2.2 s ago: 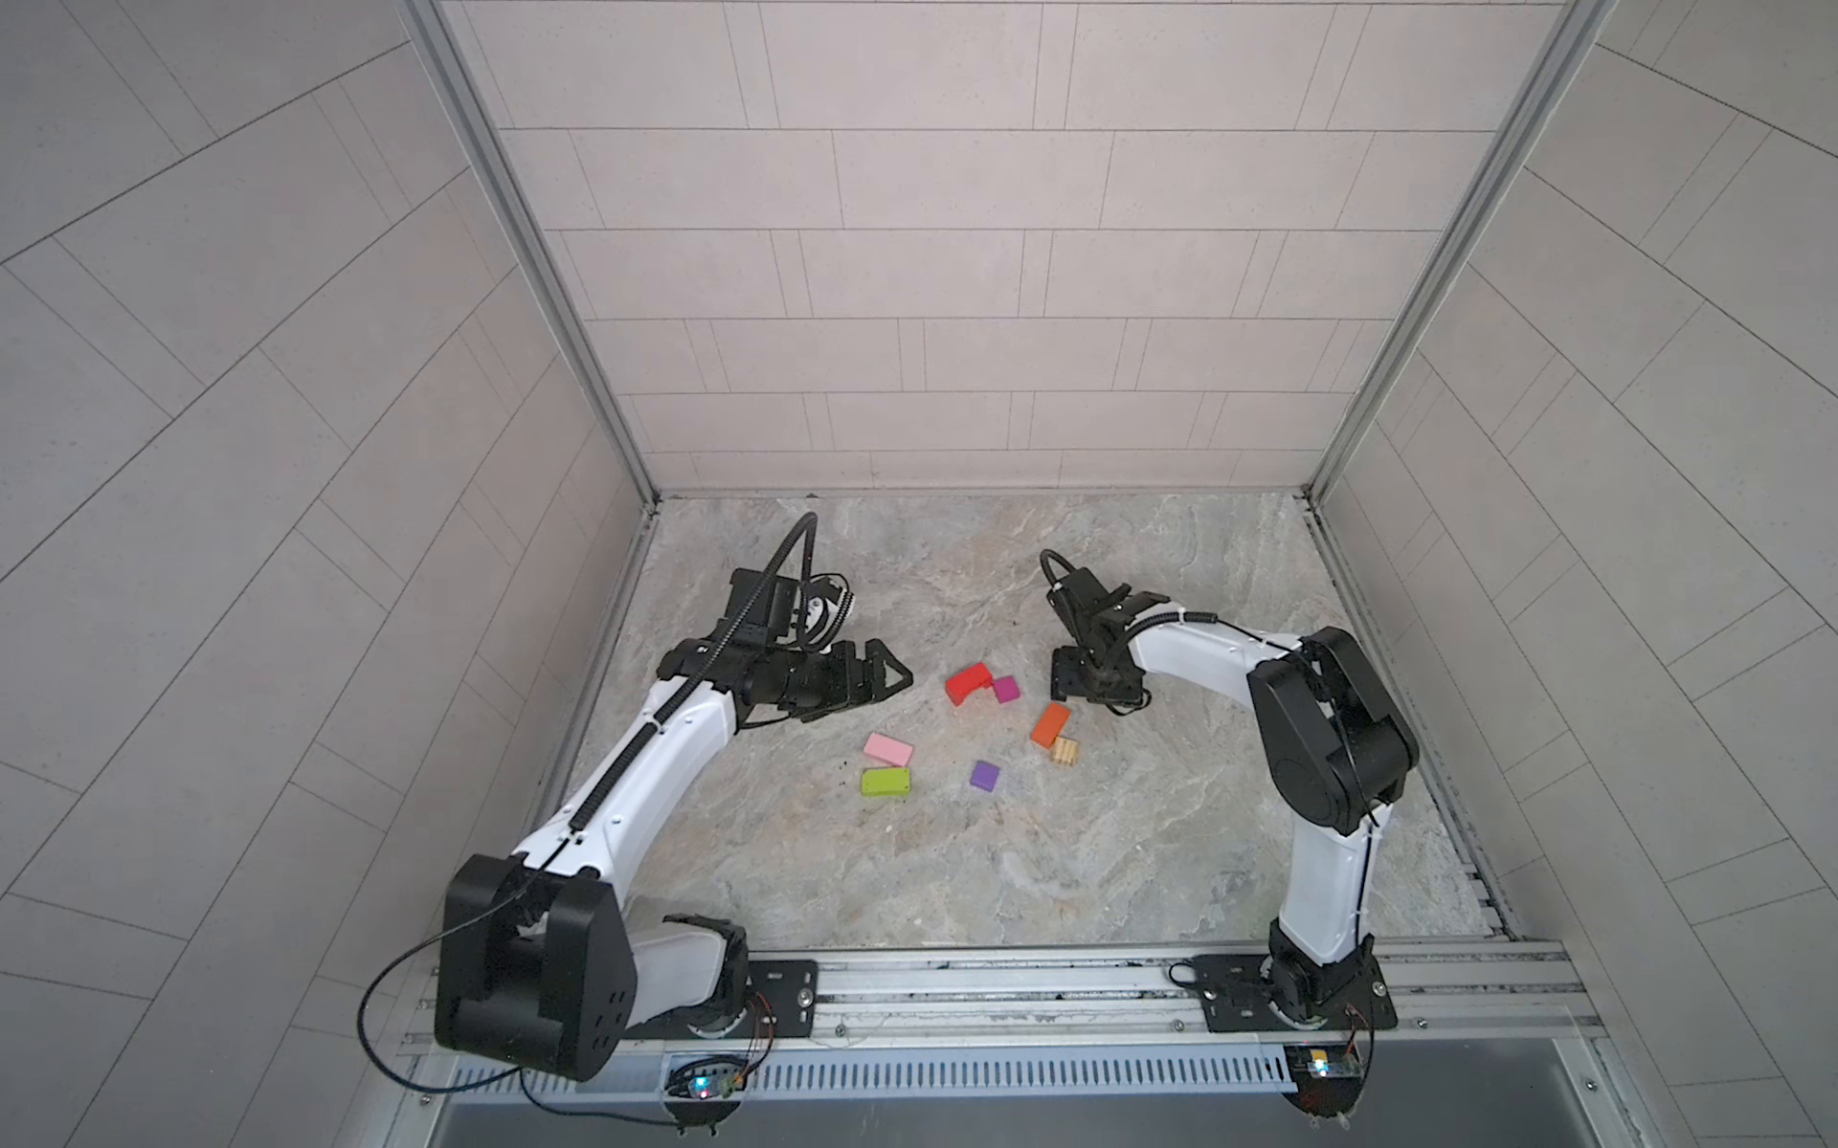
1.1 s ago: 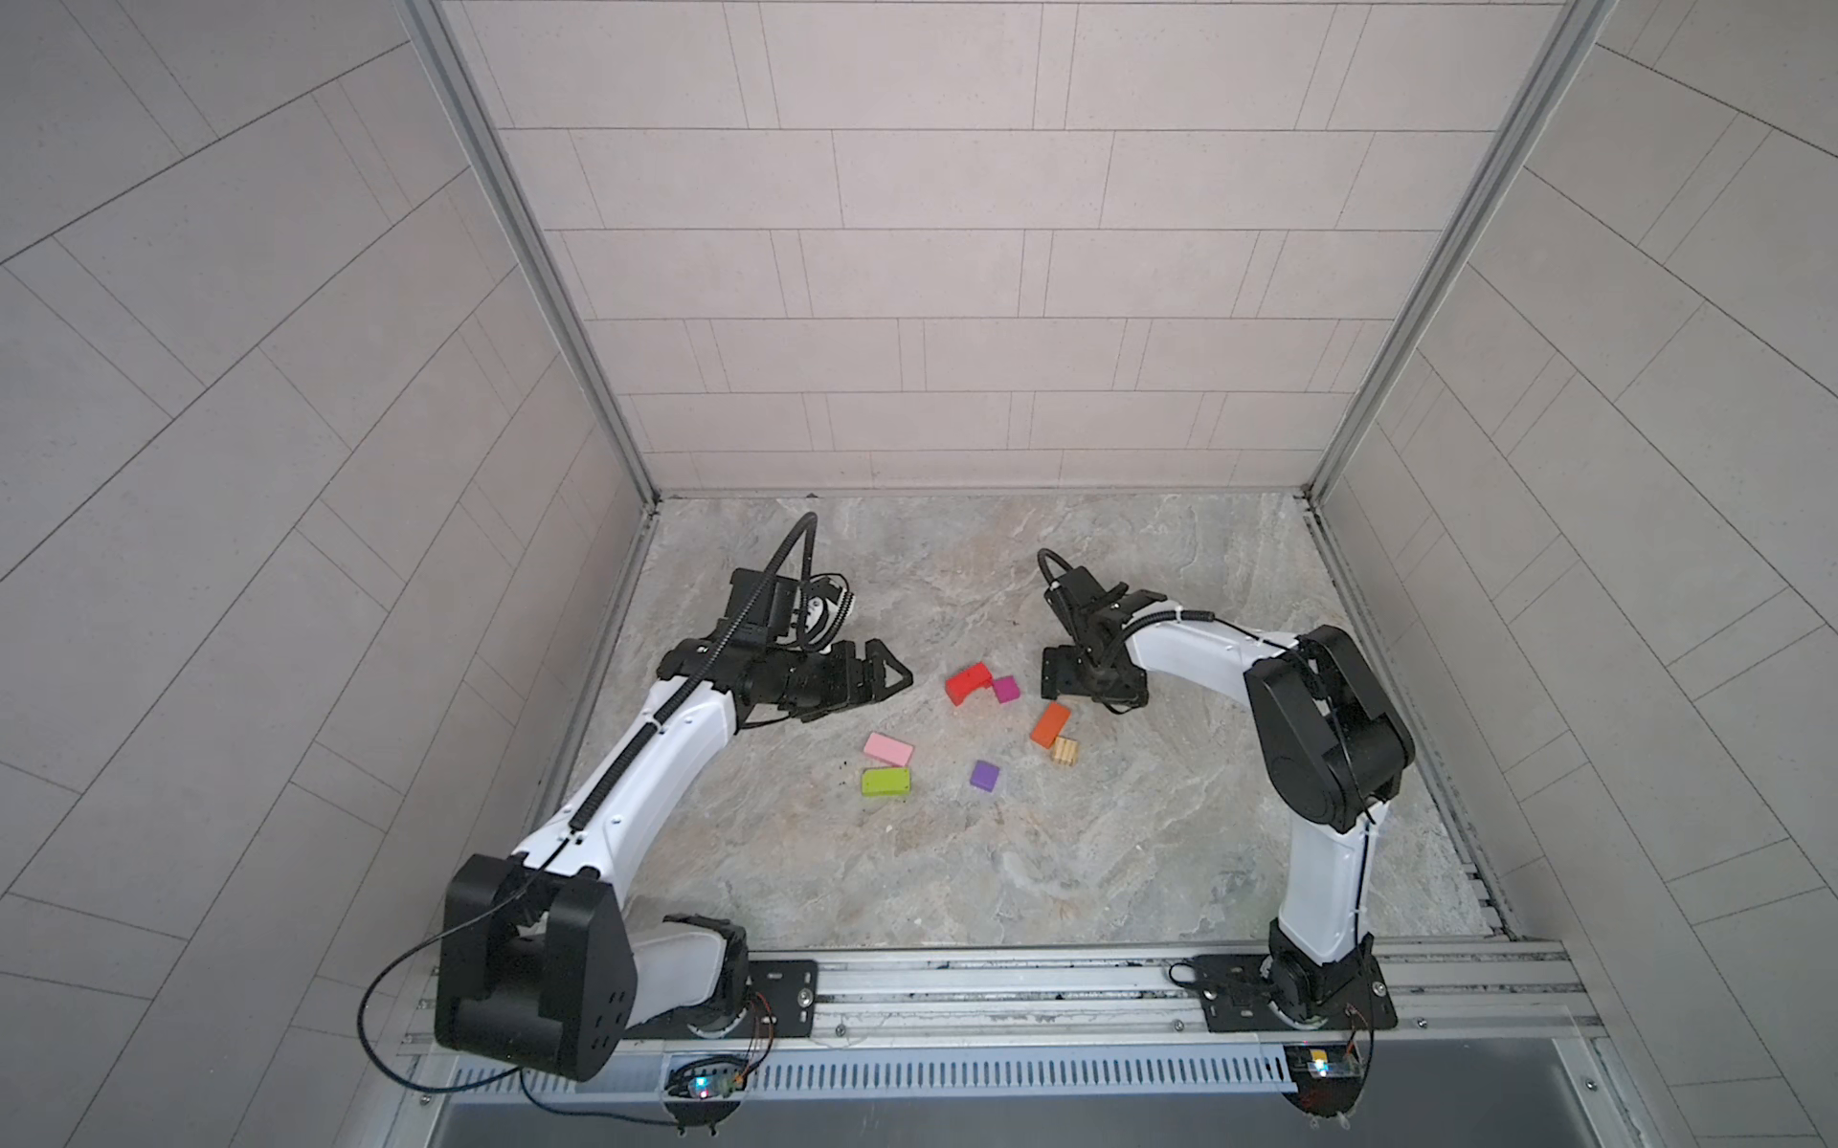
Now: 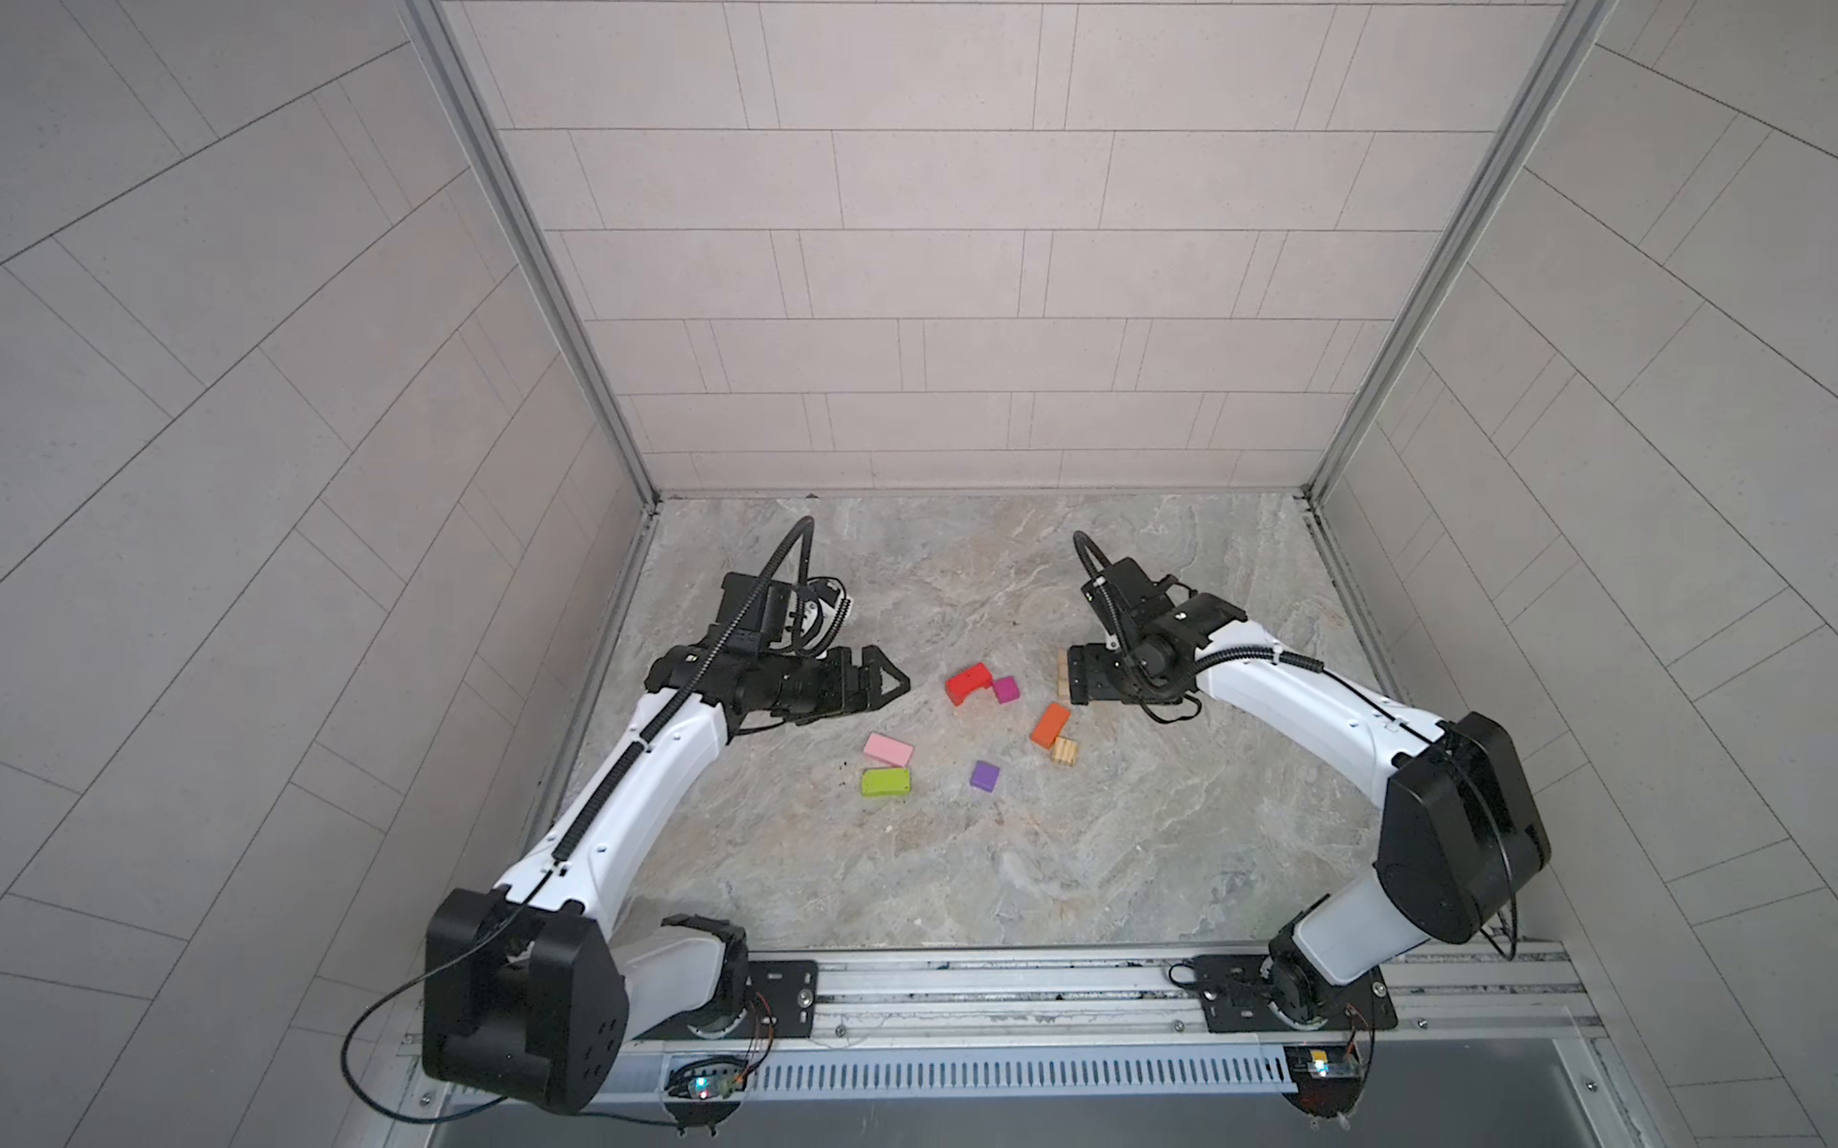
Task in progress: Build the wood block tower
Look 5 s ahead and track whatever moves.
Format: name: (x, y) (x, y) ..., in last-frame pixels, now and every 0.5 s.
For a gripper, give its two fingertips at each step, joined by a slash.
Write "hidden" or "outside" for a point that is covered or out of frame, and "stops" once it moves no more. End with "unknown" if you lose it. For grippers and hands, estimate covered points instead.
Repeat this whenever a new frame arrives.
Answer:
right gripper: (1074, 703)/(1071, 649) (1037, 723)/(1040, 672) (1029, 721)/(1052, 698) (1023, 718)/(1067, 727) (1024, 719)/(1070, 730) (1025, 720)/(1071, 732) (1025, 723)/(1068, 735) (1025, 728)/(1067, 736) (1024, 739)/(1063, 741) stops

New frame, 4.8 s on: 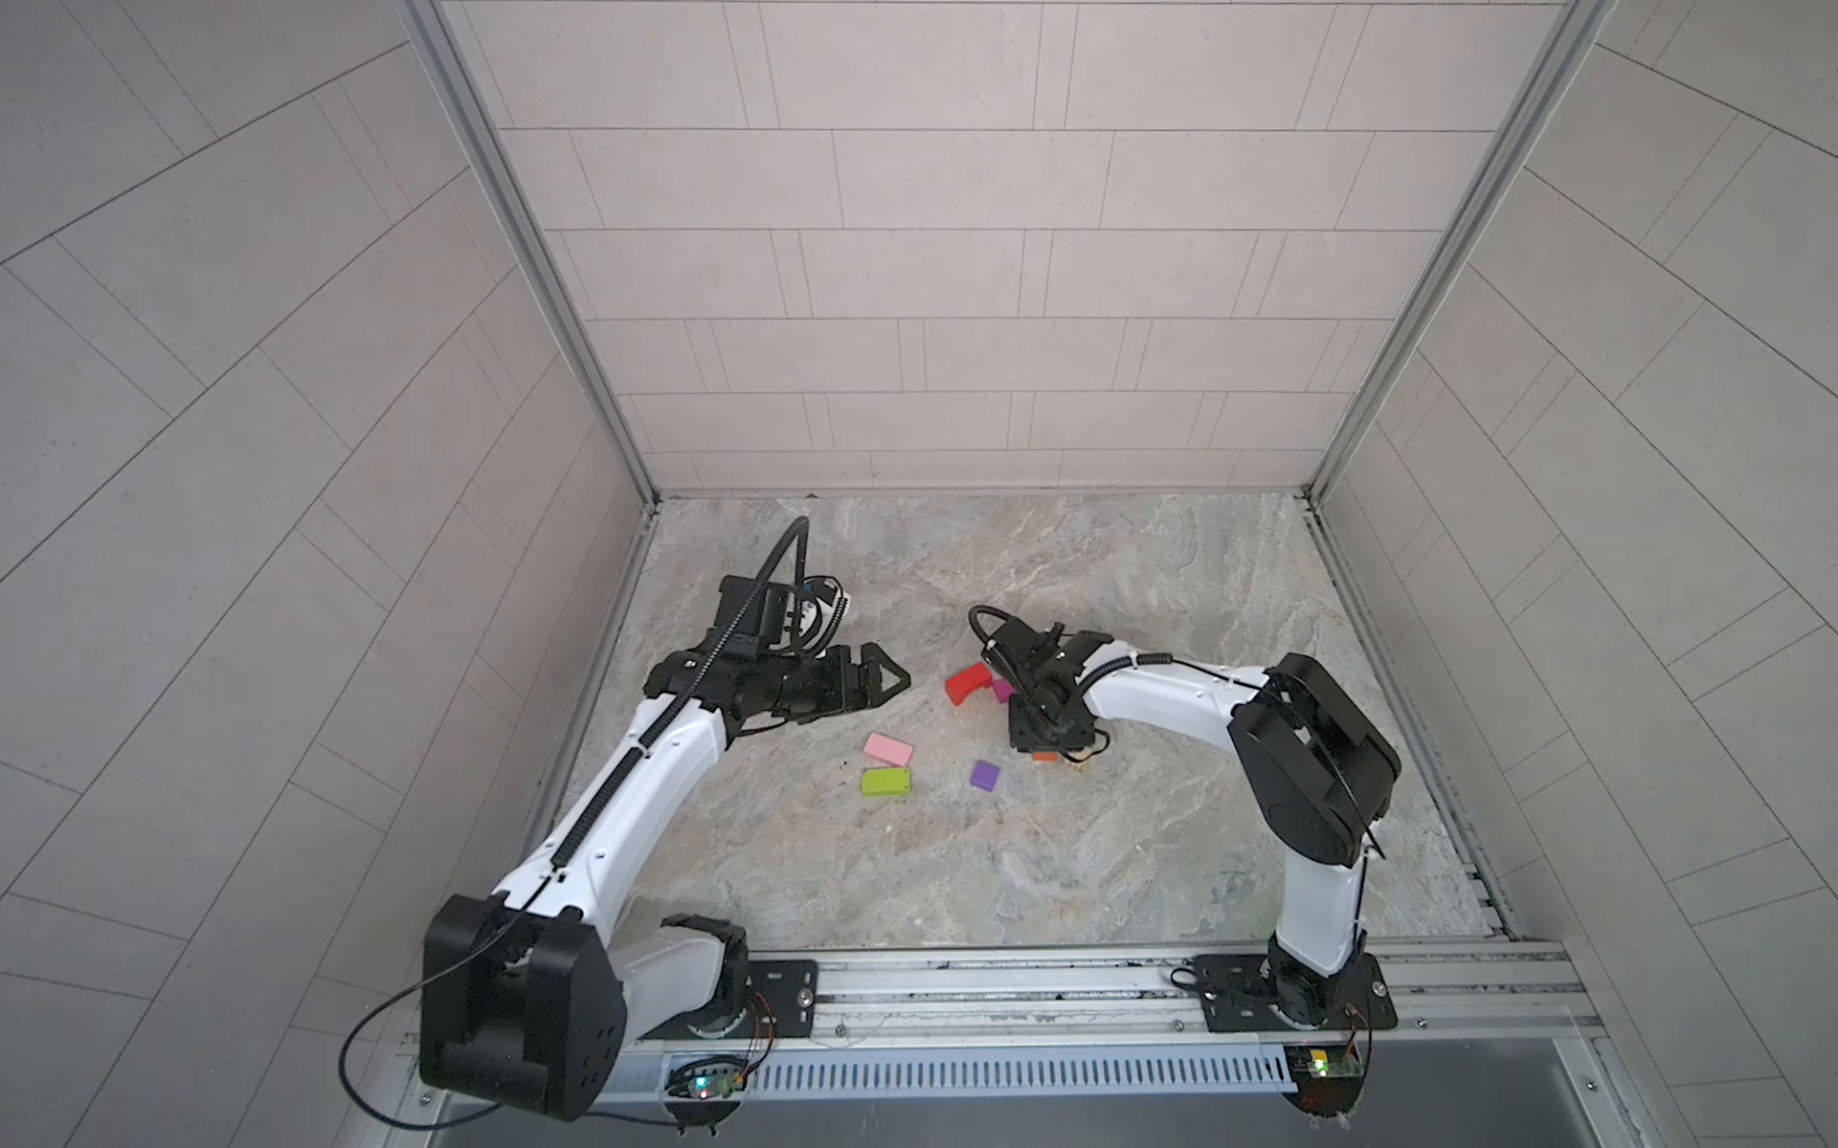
orange rectangular block: (1045, 740) (1045, 740) (1057, 726) (1083, 687) (1094, 670) stops
right gripper: (1028, 743)/(1060, 743) (1028, 743)/(1060, 743) (1038, 727)/(1072, 727) (1066, 685)/(1099, 689) (1080, 666)/(1111, 672) stops

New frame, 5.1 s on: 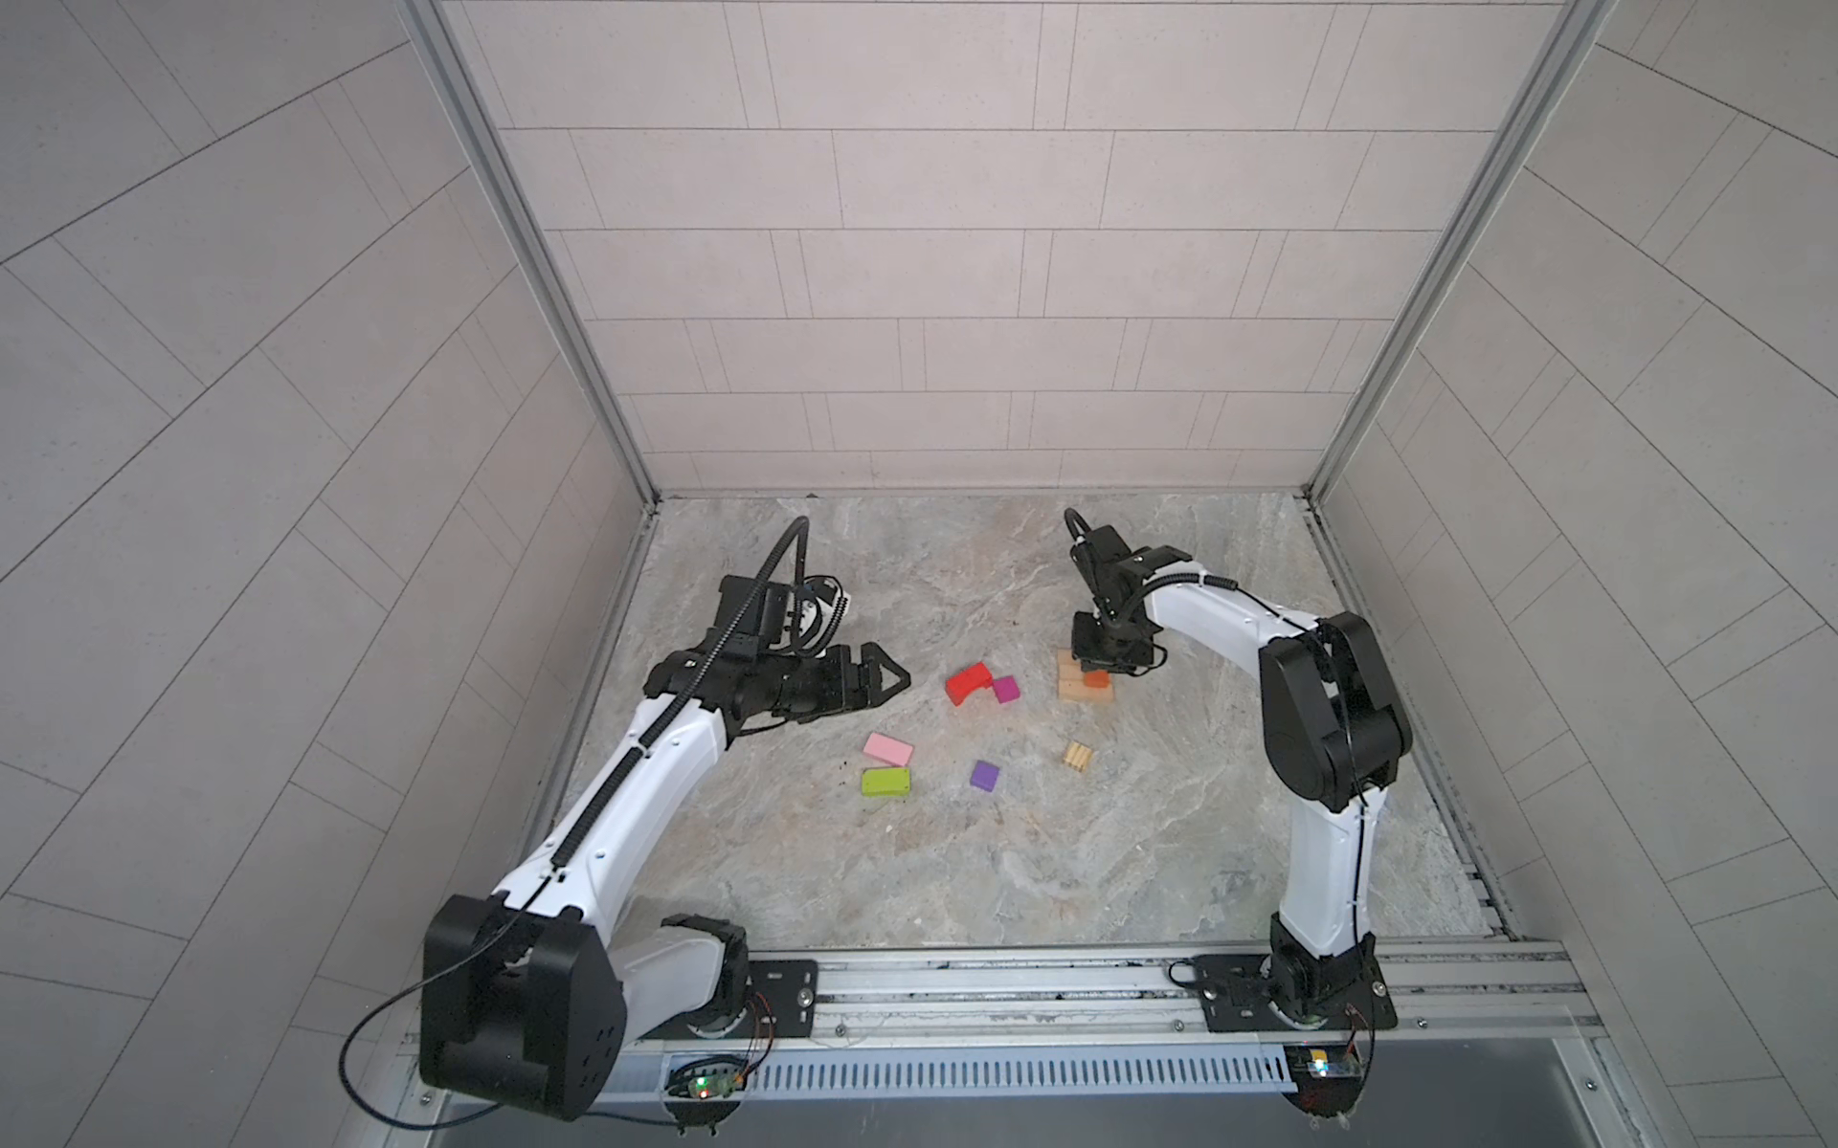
left gripper: (910, 683)/(879, 646) (910, 683)/(879, 646) (910, 683)/(879, 646) (910, 683)/(879, 646) (910, 683)/(879, 646) (910, 683)/(879, 646) (893, 703)/(881, 662) (870, 729)/(884, 683) (846, 756)/(887, 705) (857, 788)/(892, 728) (864, 801)/(888, 741)
right gripper: (1080, 660)/(1111, 666) (1080, 660)/(1111, 666) (1080, 660)/(1111, 666) (1080, 660)/(1111, 666) (1077, 663)/(1114, 669) (1077, 663)/(1114, 669) (1078, 660)/(1110, 669) (1081, 656)/(1104, 670) (1083, 652)/(1098, 672) (1086, 675)/(1100, 698) (1085, 678)/(1099, 701)

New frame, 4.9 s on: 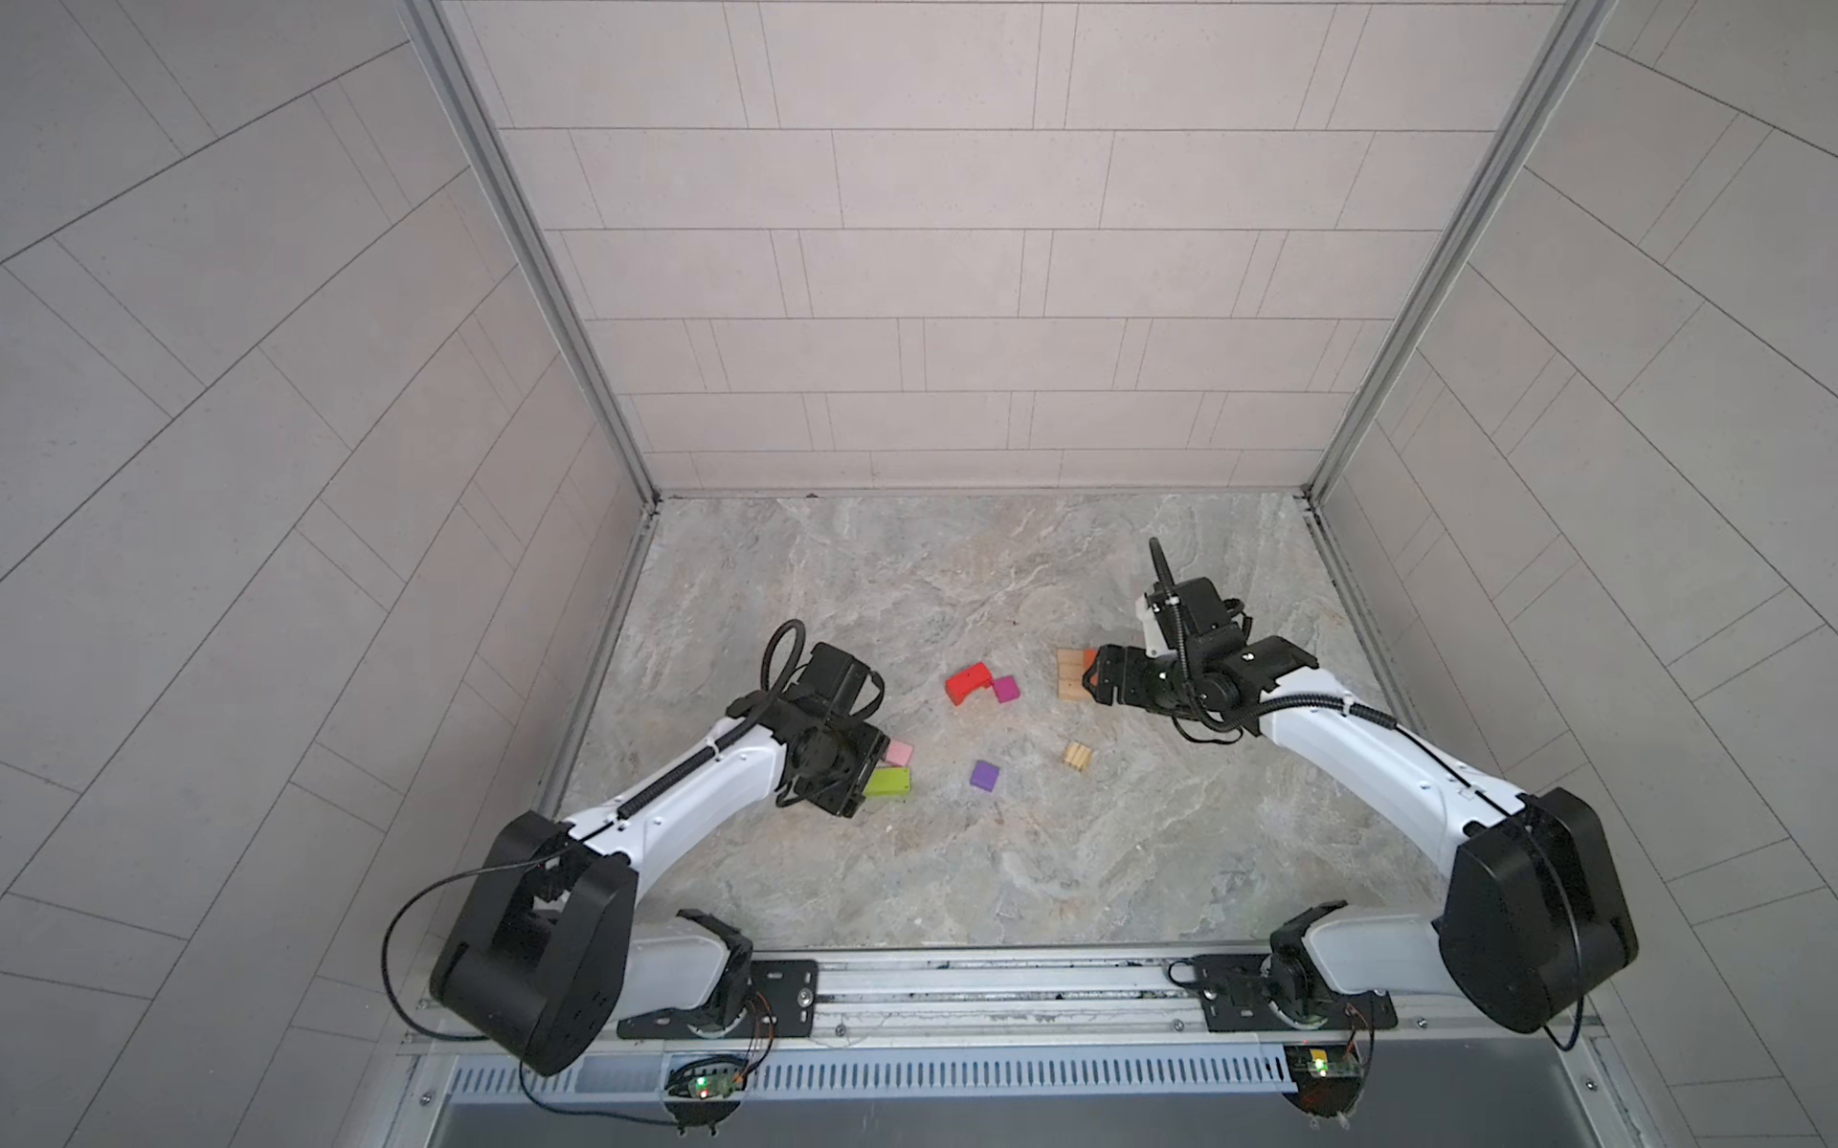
lime green rectangular block: (885, 781) (885, 781) (885, 781) (885, 781) (887, 781) (887, 785) (891, 773) (897, 750) (902, 727) (943, 698) (1008, 666)
left gripper: (862, 801)/(887, 740) (876, 804)/(893, 743) (879, 806)/(893, 749) (882, 801)/(890, 758) (882, 798)/(890, 763) (878, 800)/(892, 765) (881, 785)/(899, 754) (890, 759)/(908, 733) (898, 734)/(918, 712) (938, 702)/(961, 684) (999, 666)/(1025, 651)

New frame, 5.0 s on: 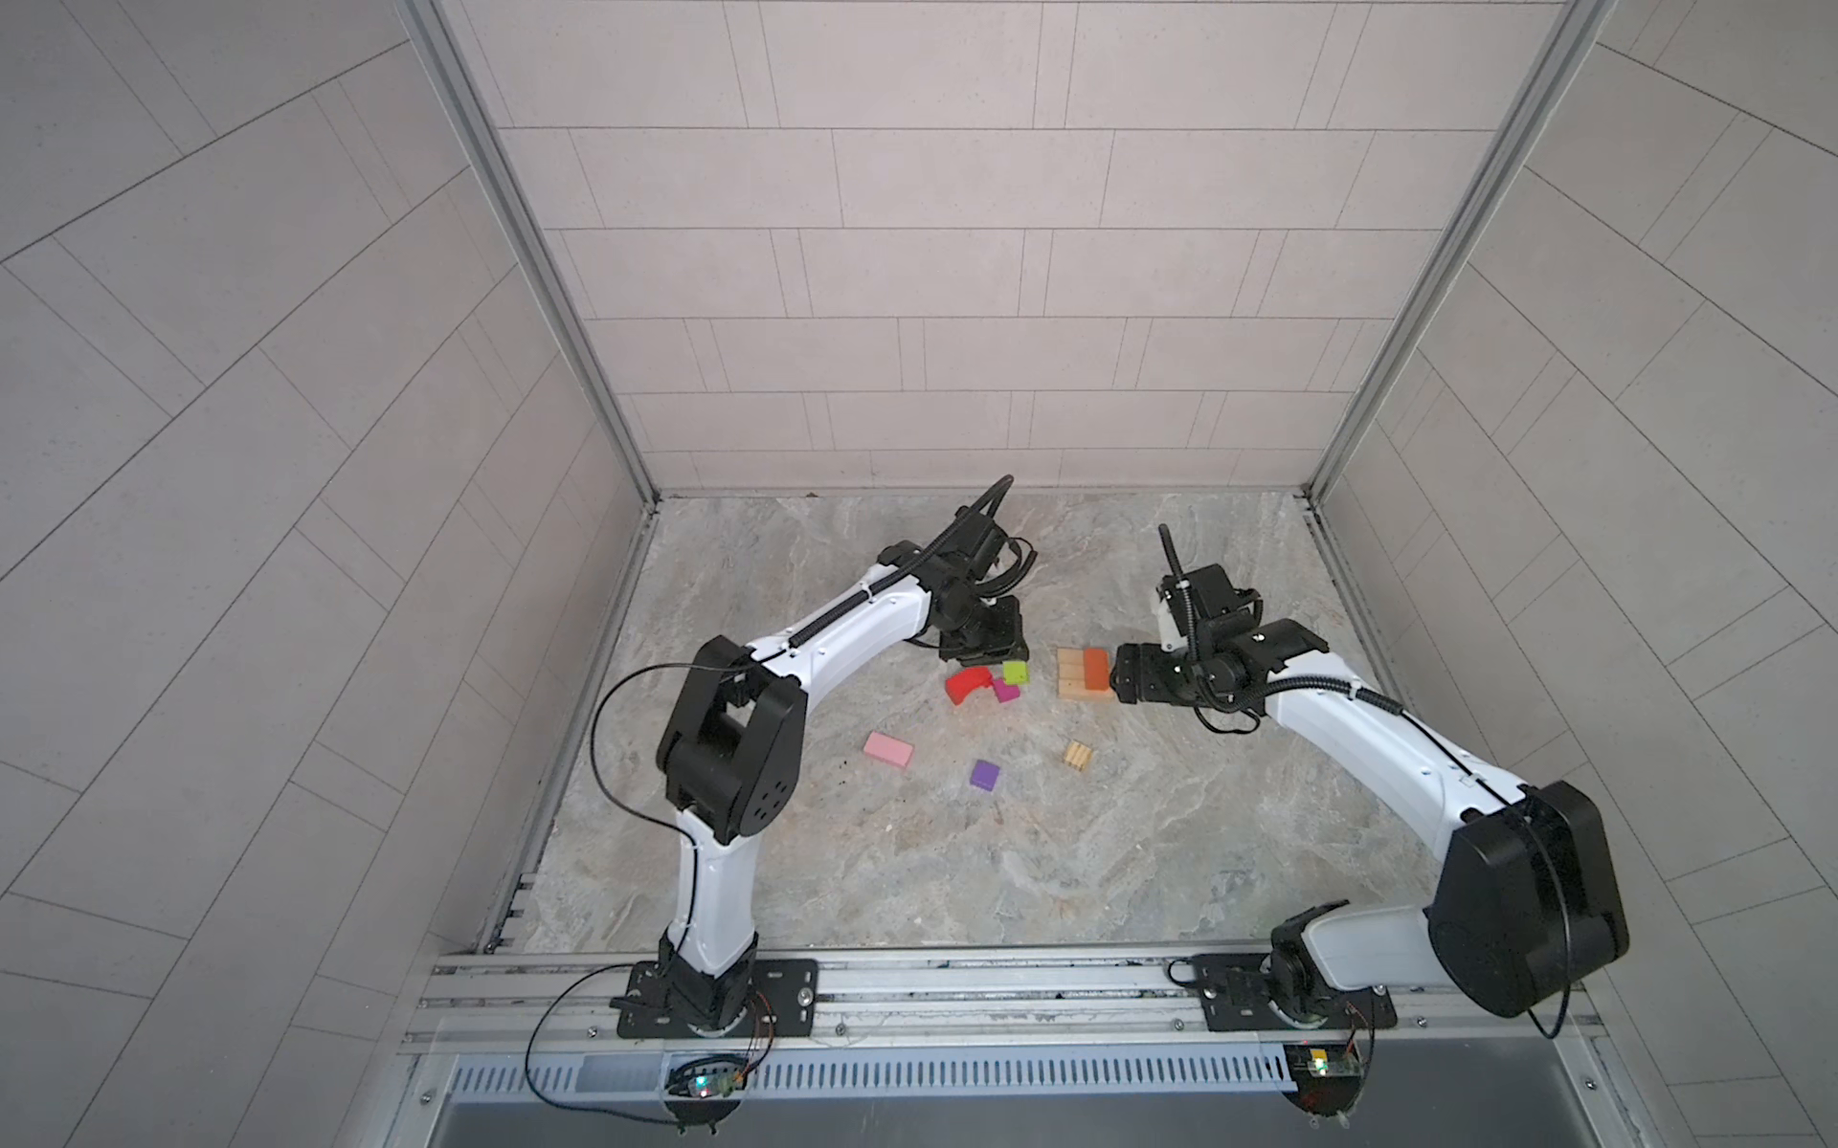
lime green rectangular block: (1008, 666) (1051, 657) (1065, 660) stops
left gripper: (999, 666)/(1025, 651) (1040, 657)/(1065, 643) (1051, 654)/(1077, 646) (1057, 657)/(1086, 649) (1057, 663)/(1083, 654) (1057, 663)/(1083, 654) (1057, 665)/(1083, 657) (1053, 667)/(1084, 656) (1047, 666)/(1084, 652) (1035, 649)/(1070, 634) (1003, 645)/(1051, 635)

